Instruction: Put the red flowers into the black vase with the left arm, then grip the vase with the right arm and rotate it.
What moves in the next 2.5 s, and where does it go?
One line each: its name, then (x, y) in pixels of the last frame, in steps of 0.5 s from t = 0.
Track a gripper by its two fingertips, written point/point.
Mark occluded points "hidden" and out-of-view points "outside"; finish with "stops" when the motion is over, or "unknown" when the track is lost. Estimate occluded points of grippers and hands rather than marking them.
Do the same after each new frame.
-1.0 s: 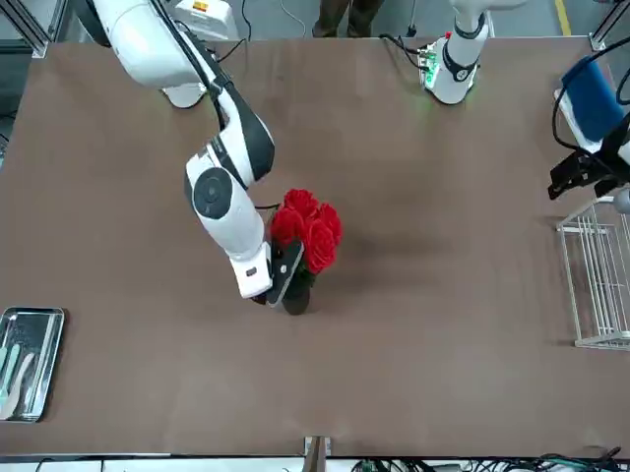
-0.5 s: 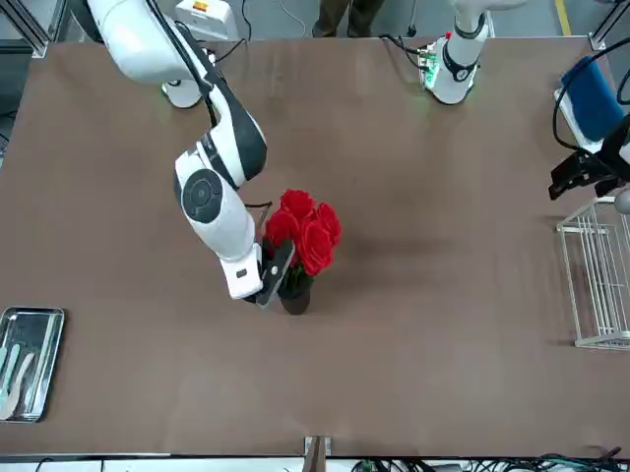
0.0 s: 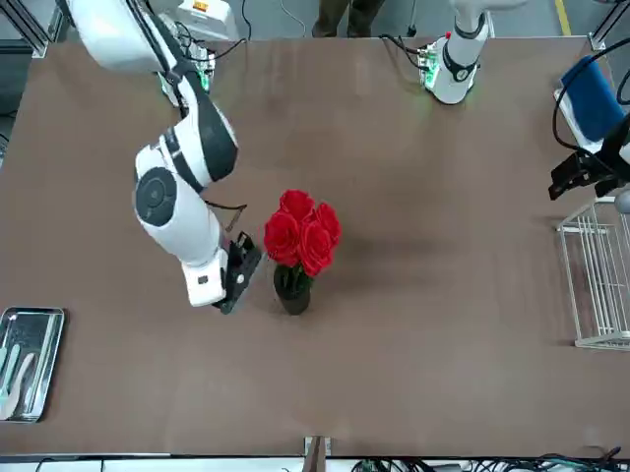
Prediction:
left gripper: (257, 254)/(252, 269) (182, 256)/(183, 272) (113, 238)/(112, 249) (86, 221)/(83, 231) (81, 216)/(78, 226) (78, 212)/(75, 223)

